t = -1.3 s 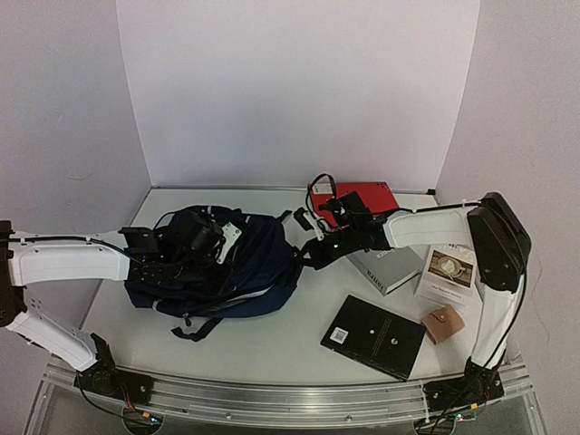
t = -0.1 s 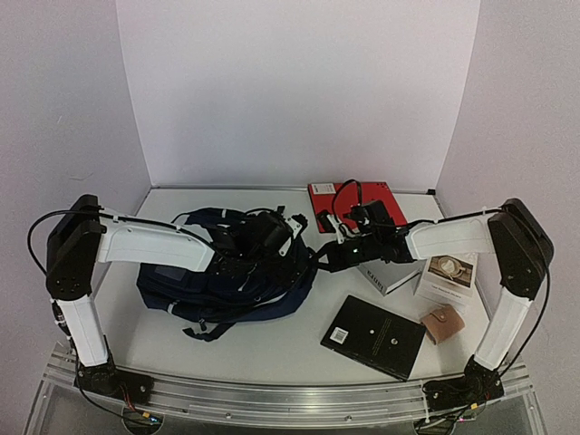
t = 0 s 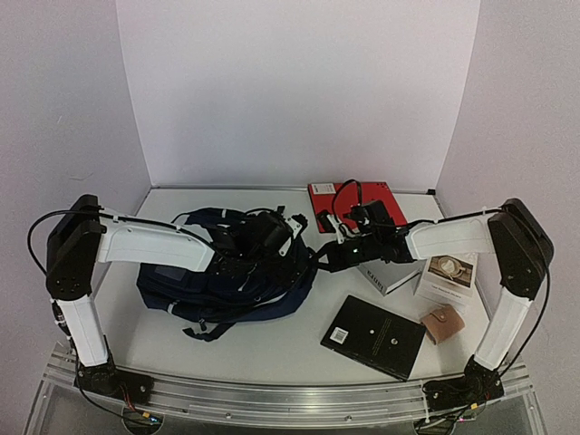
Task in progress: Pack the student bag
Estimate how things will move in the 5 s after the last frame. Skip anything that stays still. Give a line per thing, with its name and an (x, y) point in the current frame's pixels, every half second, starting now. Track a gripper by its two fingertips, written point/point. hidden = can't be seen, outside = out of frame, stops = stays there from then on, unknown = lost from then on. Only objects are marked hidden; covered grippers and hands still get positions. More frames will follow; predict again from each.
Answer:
navy backpack: (227, 267) (227, 268) (227, 269) (227, 271) (221, 279) (210, 282) (204, 283) stops
left gripper: (297, 273)/(294, 277) (291, 277)/(287, 281) (285, 281)/(281, 285) (279, 285)/(275, 289) (260, 292)/(256, 296) (233, 275)/(230, 279) (221, 261)/(219, 266) (225, 260)/(222, 264) stops
right gripper: (313, 259)/(314, 264) (310, 258)/(311, 263) (307, 258)/(309, 262) (305, 257)/(306, 261) (324, 250)/(327, 254) (316, 250)/(319, 254) (285, 254)/(287, 258) (269, 256)/(270, 260) (268, 259)/(270, 262) (265, 258)/(267, 262) (265, 260)/(269, 267)

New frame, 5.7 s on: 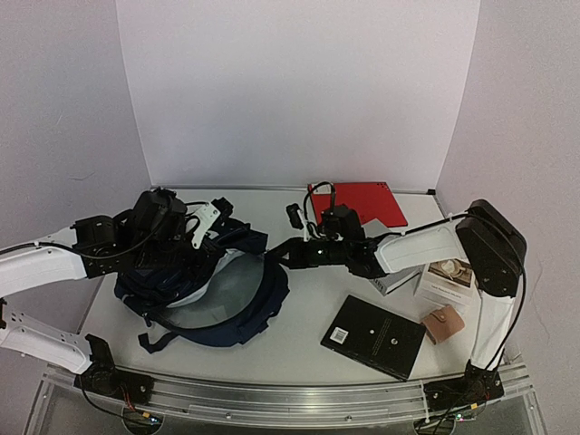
navy backpack: (202, 284) (210, 287) (217, 292) (220, 292) (203, 285) (184, 276) stops
left gripper: (224, 251)/(221, 256) (221, 236)/(218, 241) (228, 234)/(226, 239) (232, 234)/(229, 239) (228, 235)/(225, 240) (224, 237)/(222, 243) (245, 240)/(241, 250) (270, 219)/(265, 228) (293, 203)/(286, 211) (309, 205)/(300, 212) (314, 212)/(307, 219)
right gripper: (266, 254)/(269, 258) (261, 242)/(265, 249) (259, 243)/(265, 251) (257, 243)/(261, 248) (308, 229)/(313, 238) (369, 213)/(377, 226) (388, 204)/(397, 212) (383, 202)/(392, 209) (379, 202)/(388, 208) (382, 204)/(391, 209) (377, 206)/(388, 211)

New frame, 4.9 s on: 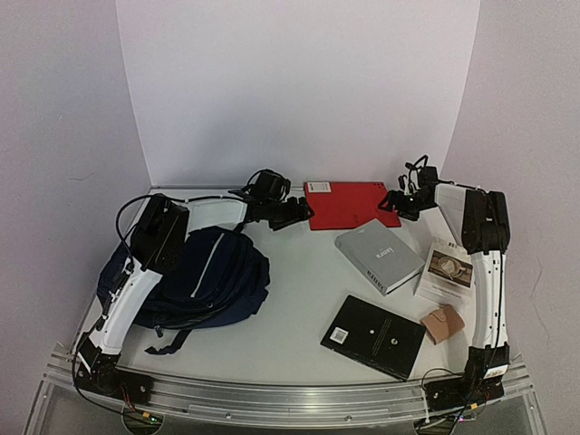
red folder: (352, 205) (344, 204) (338, 203) (326, 217) (324, 225) (324, 227) (321, 227) (318, 226) (320, 219) (322, 211) (329, 191)
gray hardcover book: (381, 256) (381, 256) (380, 256) (375, 271) (375, 277) stops
left gripper: (314, 212)/(307, 218) (312, 215)/(305, 221) (312, 212)/(304, 219) (296, 227)/(290, 235) (294, 225)/(288, 231) (288, 222)/(282, 227) (289, 219)/(282, 224) (288, 218)/(281, 223) (286, 218)/(280, 223) (284, 216)/(279, 221) (281, 204)/(277, 209)
right gripper: (378, 206)/(389, 211) (371, 208)/(382, 214) (365, 209)/(378, 215) (358, 225)/(370, 231) (360, 222)/(373, 226) (363, 216)/(374, 221) (359, 214)/(369, 220) (360, 210)/(367, 217) (359, 197)/(365, 202) (354, 192)/(358, 196) (358, 168)/(363, 174)

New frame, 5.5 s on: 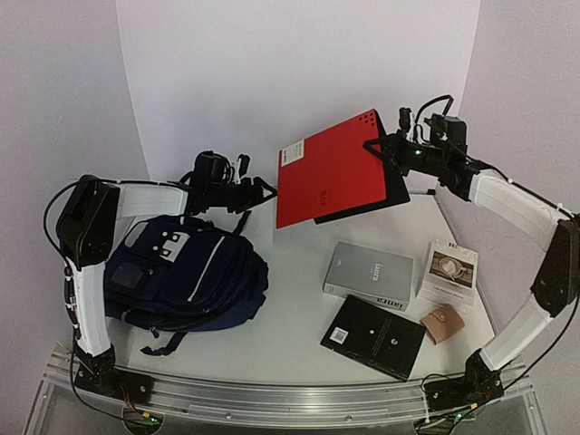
navy backpack: (182, 276) (182, 276) (182, 276) (182, 276) (182, 276) (181, 277) (180, 278) (178, 279) (178, 279) (173, 278) (166, 277)
red folder: (337, 170) (341, 182) (347, 248) (337, 260) (333, 265) (338, 257) (344, 244) (360, 239) (364, 239) stops
left gripper: (277, 191)/(275, 196) (265, 181)/(263, 185) (271, 204)/(268, 209) (299, 246)/(295, 251) (297, 255)/(293, 259) (295, 251)/(291, 256) (292, 246)/(288, 252) (260, 243)/(256, 254) (234, 264)/(227, 274) (221, 268)/(215, 275) (202, 271)/(197, 273)
right gripper: (363, 143)/(369, 150) (388, 157)/(393, 162) (382, 219)/(387, 224) (382, 231)/(389, 237) (390, 238)/(402, 250) (380, 246)/(390, 254) (378, 236)/(383, 241) (391, 231)/(396, 236) (396, 231)/(400, 235) stops

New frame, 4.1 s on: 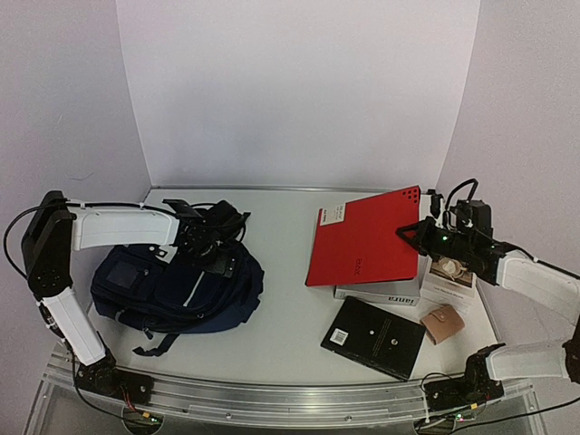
navy backpack: (178, 279) (171, 278) (165, 275) (202, 266) (239, 259) (244, 250) (246, 247) (251, 247) (254, 245) (256, 243) (253, 238)
red folder: (364, 239) (366, 239) (366, 237) (362, 229) (358, 233) (358, 249) (345, 245) (322, 229) (296, 234) (280, 238) (270, 239)
left gripper: (235, 266)/(228, 276) (216, 269)/(210, 274) (200, 269)/(195, 271) (220, 232)/(216, 236) (243, 203)/(239, 208) (246, 191)/(243, 196) (245, 187)/(242, 192) (246, 186)/(243, 191) (243, 182)/(241, 187) (246, 178)/(243, 182) (247, 175)/(244, 180)
right gripper: (396, 230)/(401, 235) (397, 231)/(402, 235) (398, 229)/(403, 234) (398, 220)/(403, 224) (400, 220)/(405, 224) (403, 232)/(408, 236) (388, 229)/(393, 234) (360, 218)/(364, 223) (322, 227)/(326, 232) (293, 234)/(297, 239) (273, 236)/(276, 241)

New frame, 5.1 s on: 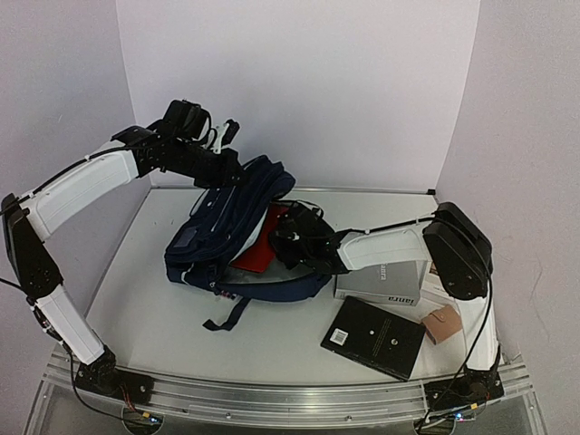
navy backpack: (251, 236) (269, 236) (294, 238) (284, 244) (255, 241) (227, 240) (210, 241) stops
red folder: (268, 239) (274, 243) (293, 248) (288, 254) (261, 248) (235, 248) (217, 252) hidden hidden hidden hidden
gray hardcover book: (377, 275) (377, 275) (377, 275) (377, 275) (377, 275) (377, 275) (374, 274) (364, 272) (355, 269) stops
pack of colored markers: (236, 280) (241, 290) (258, 303) (266, 309) (266, 310) stops
left gripper: (246, 176)/(244, 180) (224, 167)/(222, 172) (214, 168)/(213, 174) (235, 180)/(233, 185) (229, 186)/(227, 191) (224, 199)/(221, 204) (236, 216)/(229, 223) (273, 237)/(259, 246) (309, 259)/(288, 269) (324, 261)/(303, 272) (338, 263)/(318, 275)
right gripper: (268, 236)/(272, 241) (297, 217)/(304, 229) (330, 210)/(342, 225) (302, 225)/(322, 239) (321, 214)/(338, 228) (368, 238)/(382, 250) (396, 265)/(410, 274) (390, 266)/(404, 274) (383, 266)/(397, 274) (370, 257)/(386, 264) (356, 245)/(373, 252)

